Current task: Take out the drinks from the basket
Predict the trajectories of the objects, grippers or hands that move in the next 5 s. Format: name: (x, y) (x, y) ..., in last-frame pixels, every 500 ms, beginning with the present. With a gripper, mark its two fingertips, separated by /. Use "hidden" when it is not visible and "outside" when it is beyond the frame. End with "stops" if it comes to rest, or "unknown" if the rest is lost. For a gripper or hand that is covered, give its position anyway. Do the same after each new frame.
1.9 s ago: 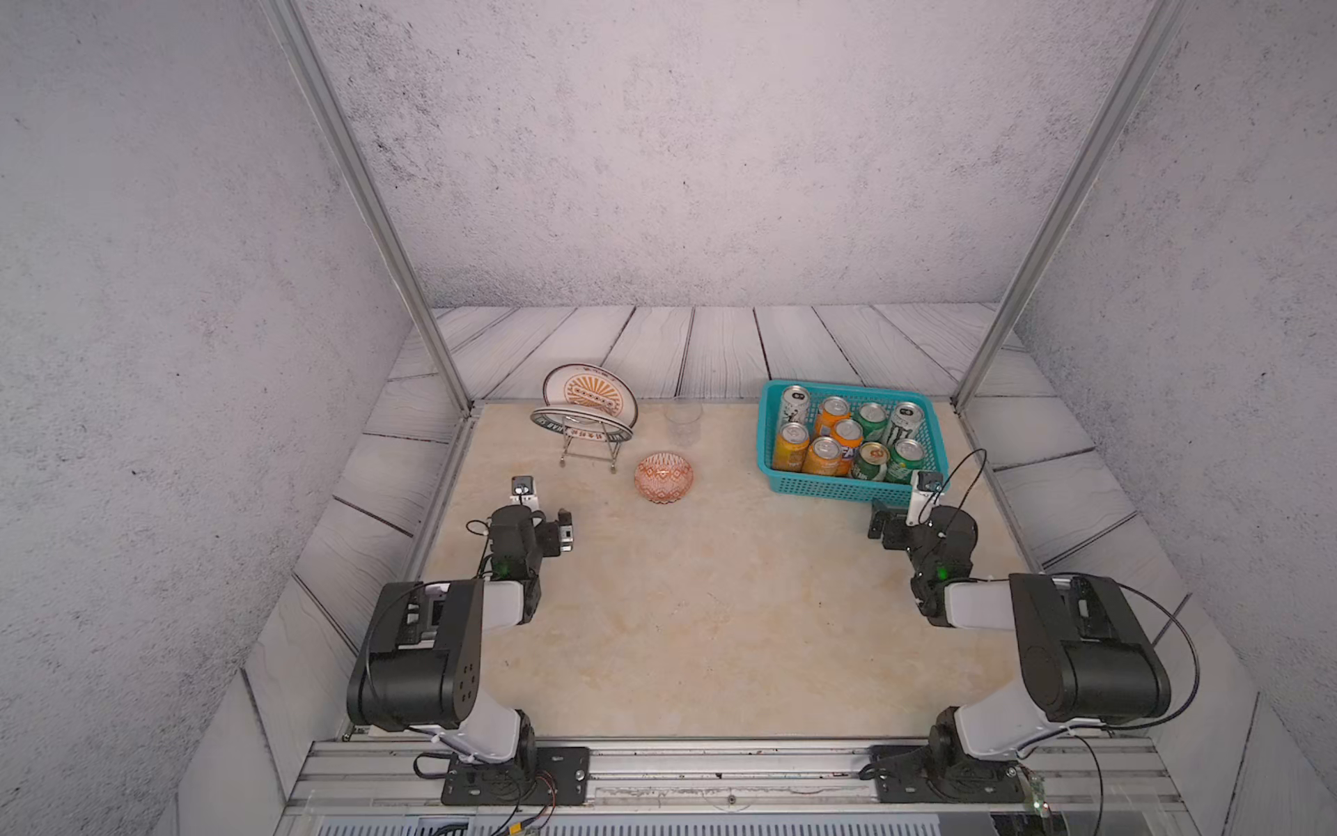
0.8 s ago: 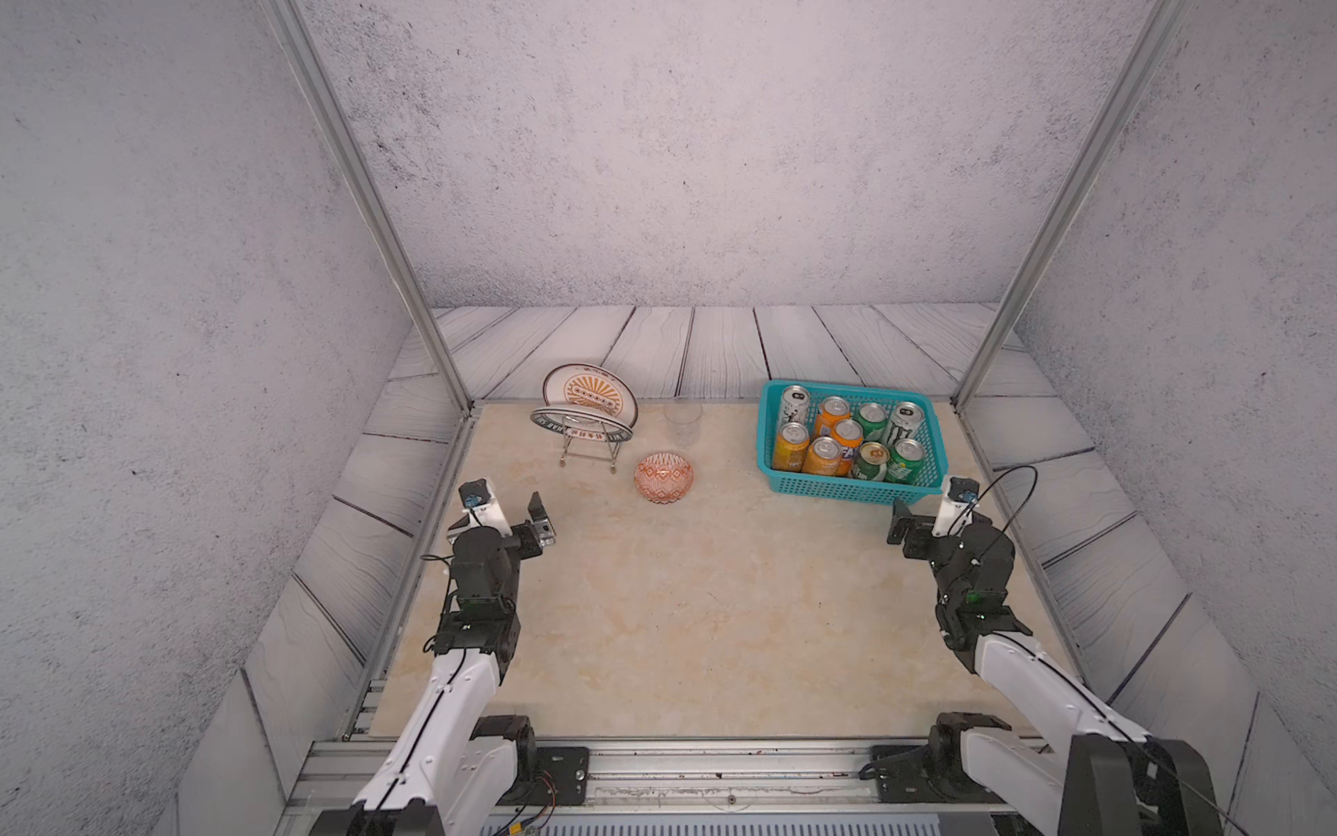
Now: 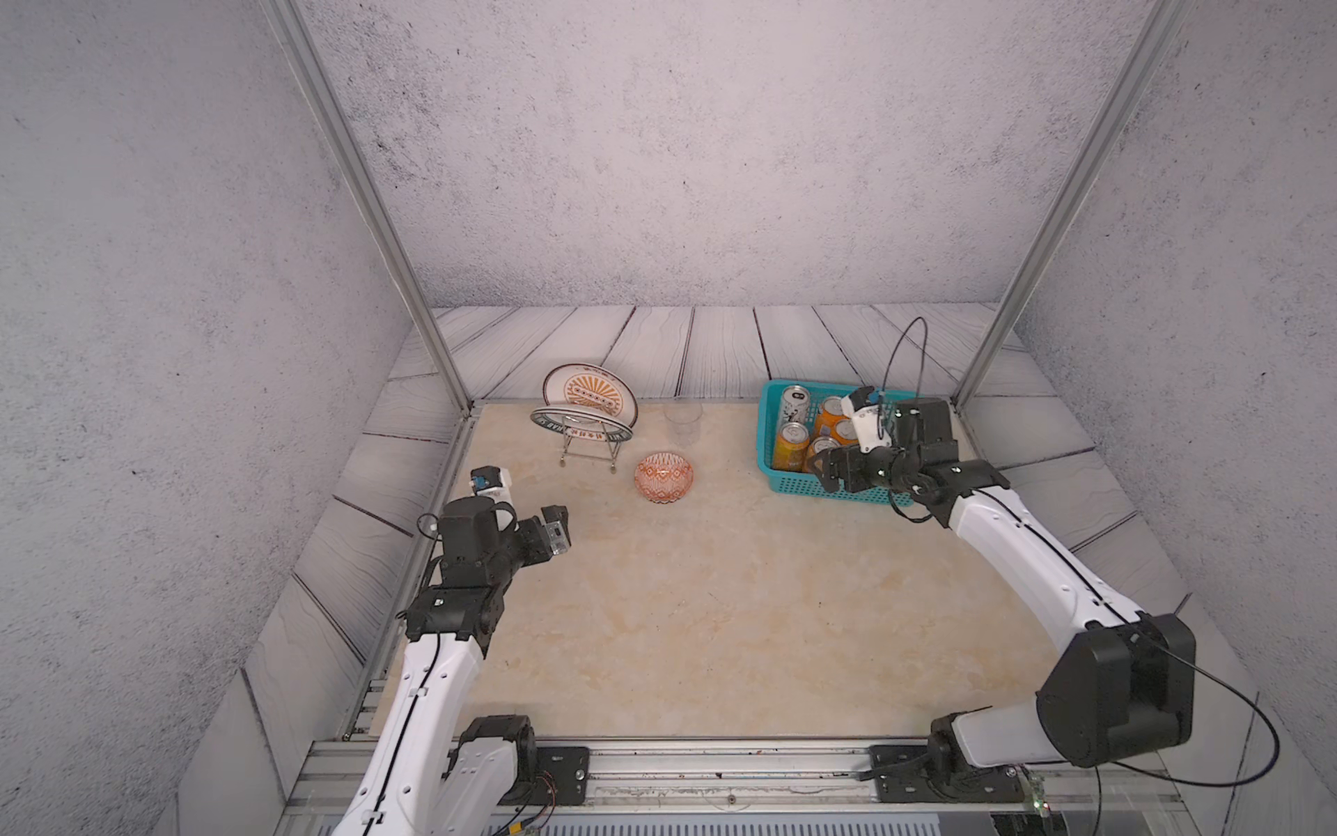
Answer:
teal plastic basket: (850, 443) (850, 443) (850, 443) (850, 443) (850, 444) (849, 448) (841, 461) (830, 482) (812, 504) (792, 521) (779, 525)
tall silver can: (794, 410) hidden hidden hidden hidden hidden hidden (758, 462) (745, 479) (723, 494) (712, 495)
robot's right gripper: (807, 464)/(850, 454) (758, 468)/(793, 449) (752, 481)/(778, 465) (758, 482)/(773, 471) (755, 478)/(764, 471) (757, 488)/(766, 481) (755, 512)/(763, 505) (741, 544)/(750, 537) (722, 572)/(731, 564) (692, 596)/(702, 588) (673, 587)/(683, 580)

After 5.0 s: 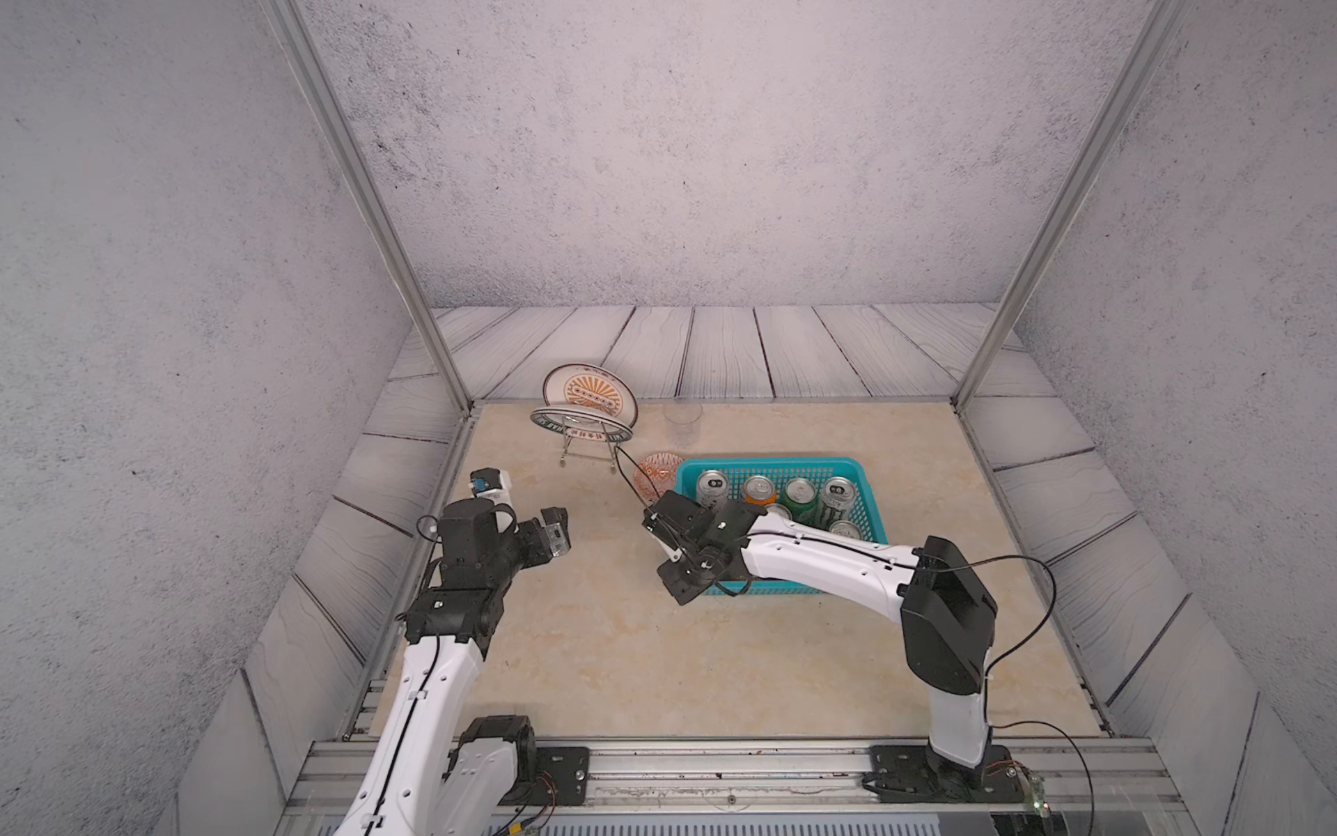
tall silver can: (712, 495) (712, 495) (712, 495) (712, 495) (712, 495) (712, 495) (712, 495) (712, 495) (707, 492) (678, 486) (624, 557)
robot's left gripper: (512, 526)/(564, 512) (513, 525)/(565, 511) (533, 514)/(583, 502) (604, 498)/(654, 500) (658, 470)/(708, 482) (689, 471)/(735, 492) (700, 480)/(735, 499) (702, 485)/(730, 499) (697, 473)/(726, 487) (664, 445)/(698, 462) (597, 523)/(632, 540)
robot's right gripper: (673, 587)/(683, 580) (661, 599)/(690, 575) (725, 551)/(777, 511) (865, 495)/(930, 487) (912, 524)/(971, 543) stops

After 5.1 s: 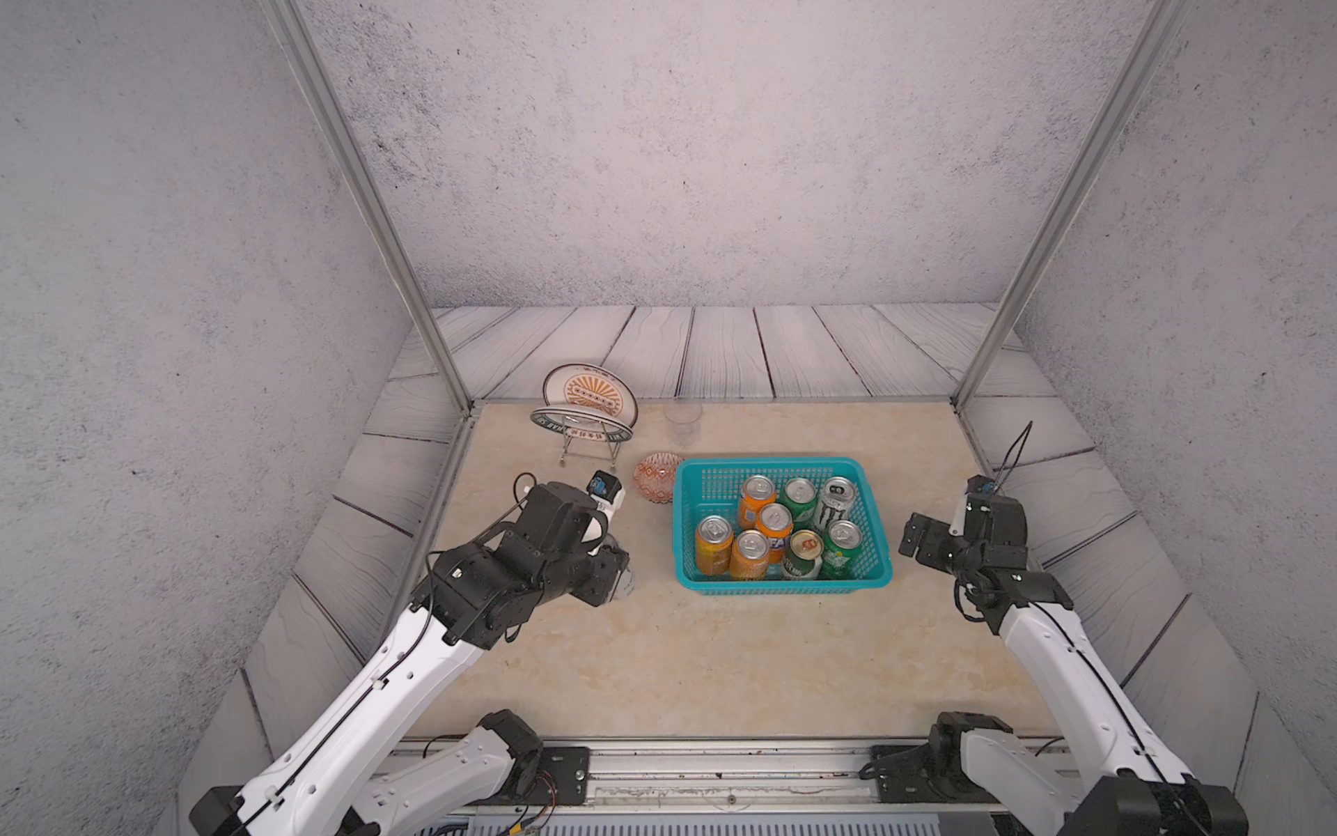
robot's left gripper: (590, 544)/(626, 561) (598, 579)/(630, 594) (605, 579)/(637, 593) (601, 574)/(645, 593) (610, 535)/(660, 568) (665, 511)/(698, 557) (696, 511)/(721, 555) (706, 524)/(726, 563) (710, 529)/(726, 559) (705, 521)/(722, 551) (694, 500)/(716, 535)

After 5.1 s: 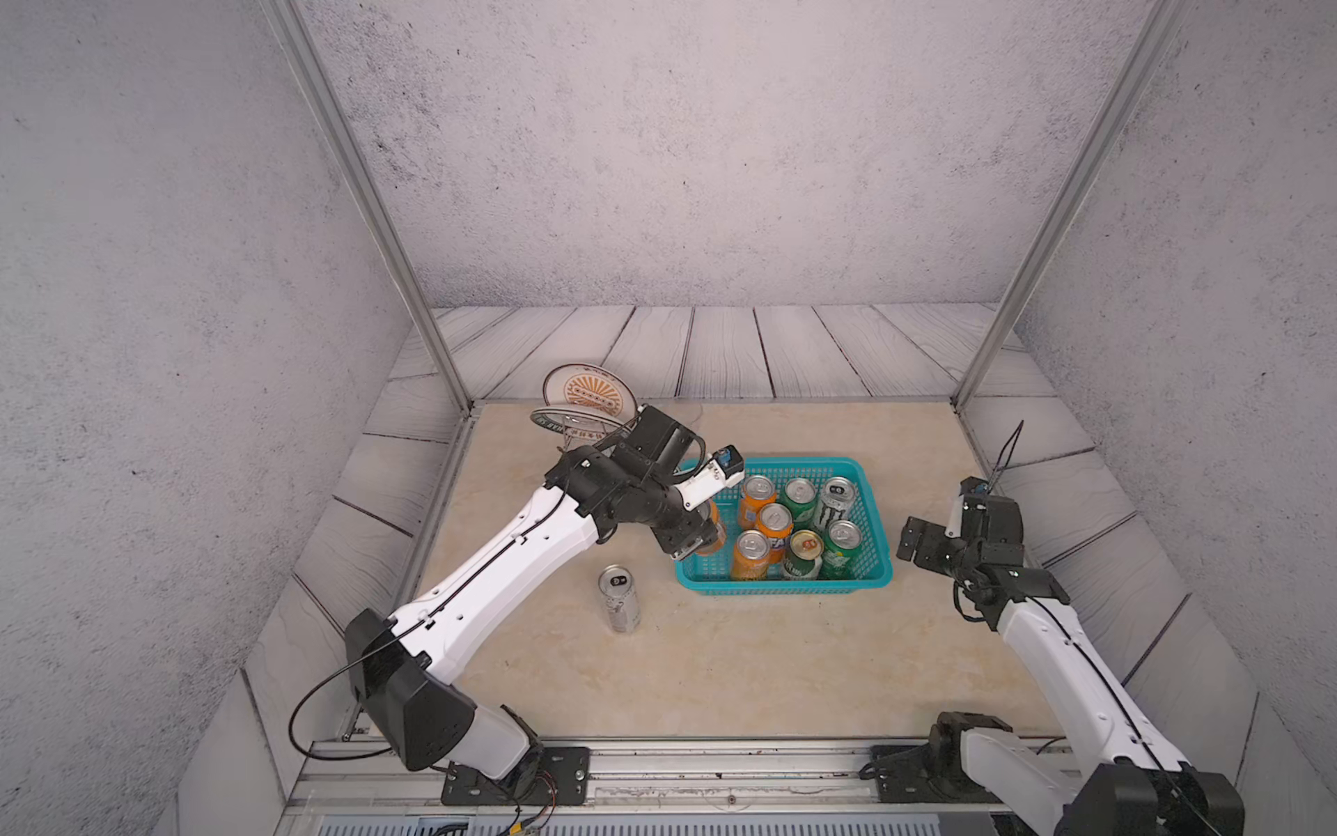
yellow-orange can: (704, 529) (685, 564) (675, 598) (677, 609) stops
robot's left gripper: (692, 504)/(714, 540) (674, 539)/(699, 578) (667, 579)/(694, 614) (670, 587)/(702, 615) (667, 594)/(698, 621) (666, 599)/(699, 625) (667, 600)/(700, 624) (665, 597)/(702, 623) (667, 576)/(710, 605) (689, 522)/(737, 560) (727, 518)/(769, 556)

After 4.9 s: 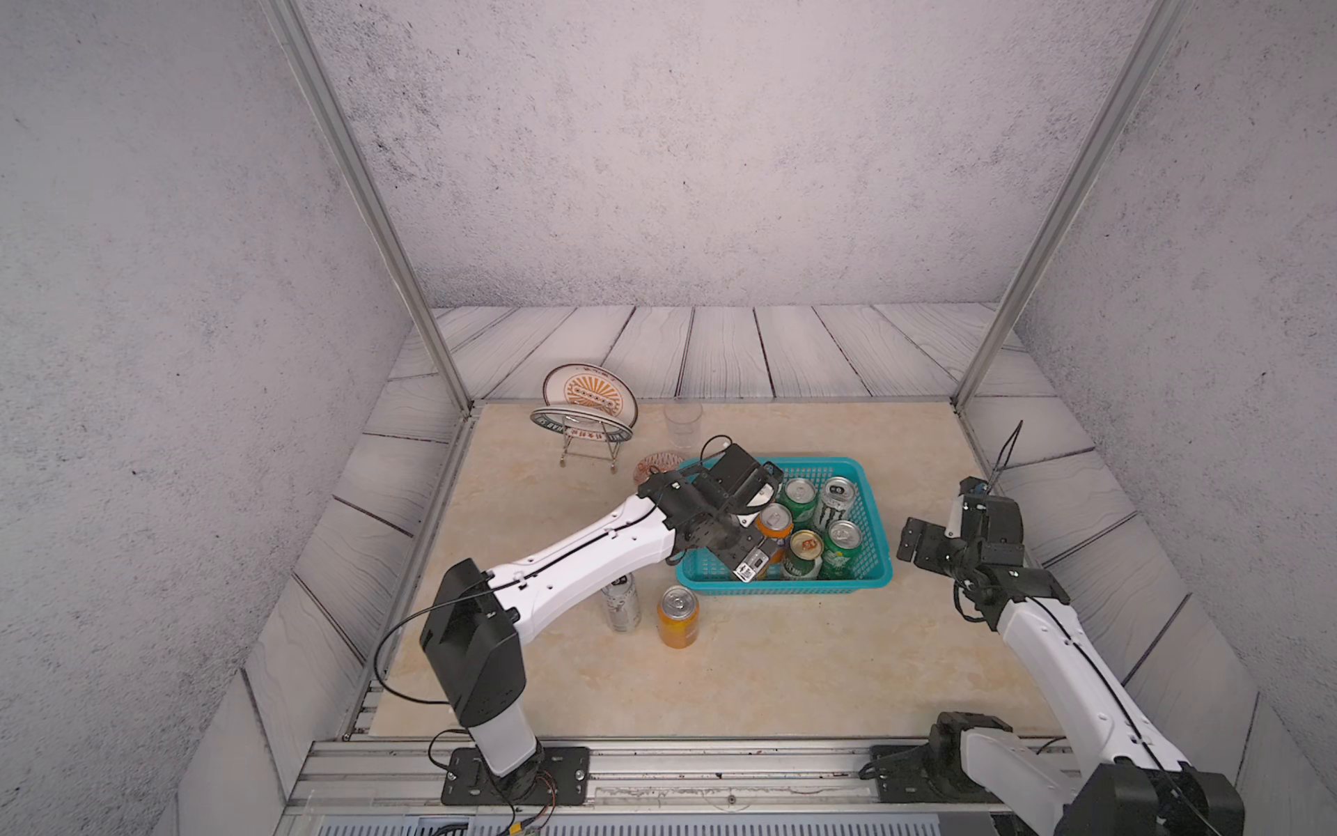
light orange can: (750, 556) (750, 556) (750, 556) (750, 556) (747, 556) (743, 548) (740, 550) (744, 580) (742, 608) (738, 618) (741, 623)
robot's left gripper: (719, 519)/(763, 558) (732, 523)/(772, 560) (732, 529)/(771, 564) (737, 541)/(769, 568) (738, 543)/(766, 568) (731, 525)/(761, 551) (721, 520)/(754, 548) (725, 560)/(758, 592) (726, 581)/(758, 613) (726, 597)/(758, 627) (733, 601)/(764, 630)

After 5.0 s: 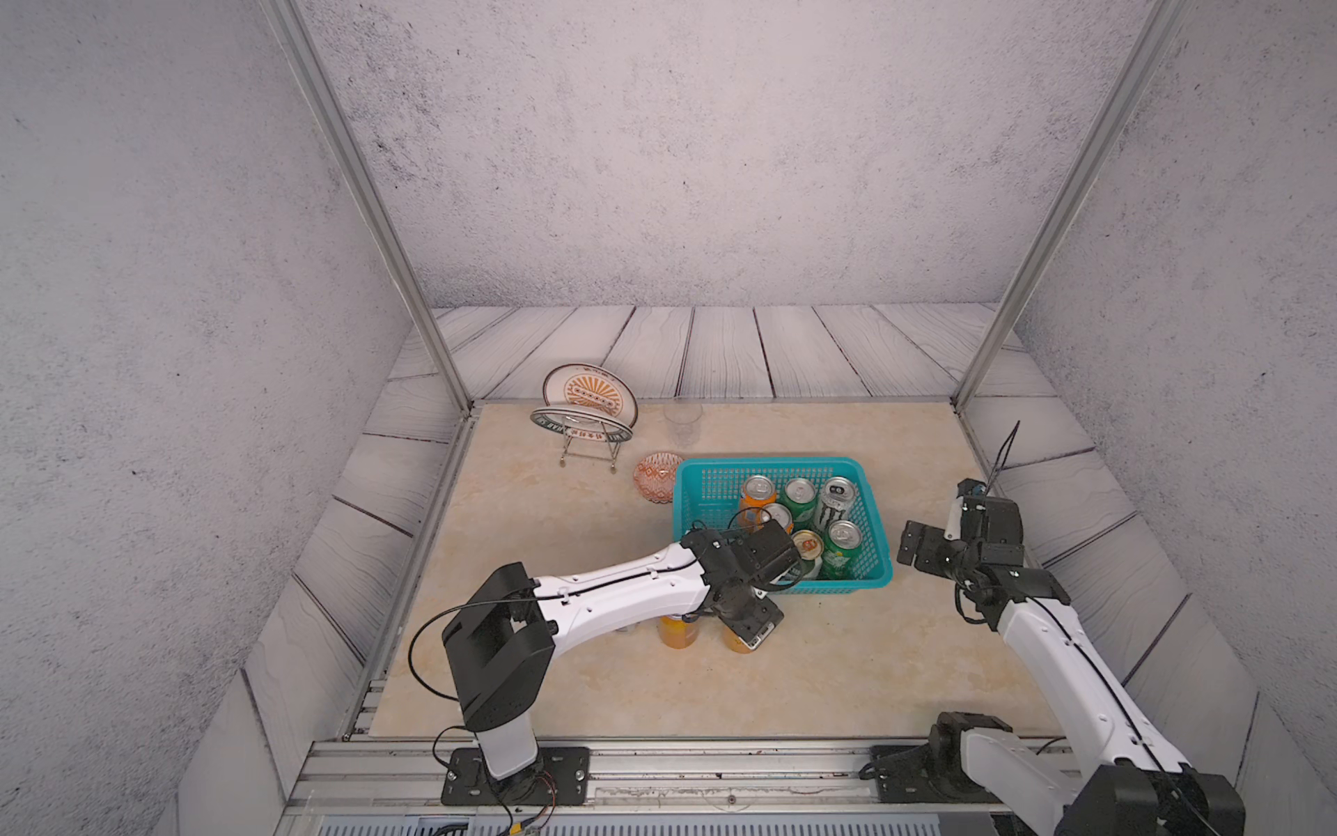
robot's left gripper: (733, 601)/(764, 630) (733, 605)/(763, 635) (732, 603)/(767, 636) (728, 575)/(773, 617) (680, 512)/(730, 550) (585, 471)/(640, 490) (532, 489)/(587, 491) (523, 482)/(578, 478) stops
robot's right gripper: (904, 536)/(962, 553) (904, 536)/(962, 553) (904, 536)/(962, 553) (904, 536)/(962, 553) (904, 536)/(962, 553) (904, 536)/(962, 553) (904, 536)/(963, 552) (889, 505)/(943, 519) (831, 484)/(883, 485) (815, 493)/(860, 490) (818, 504)/(851, 499)

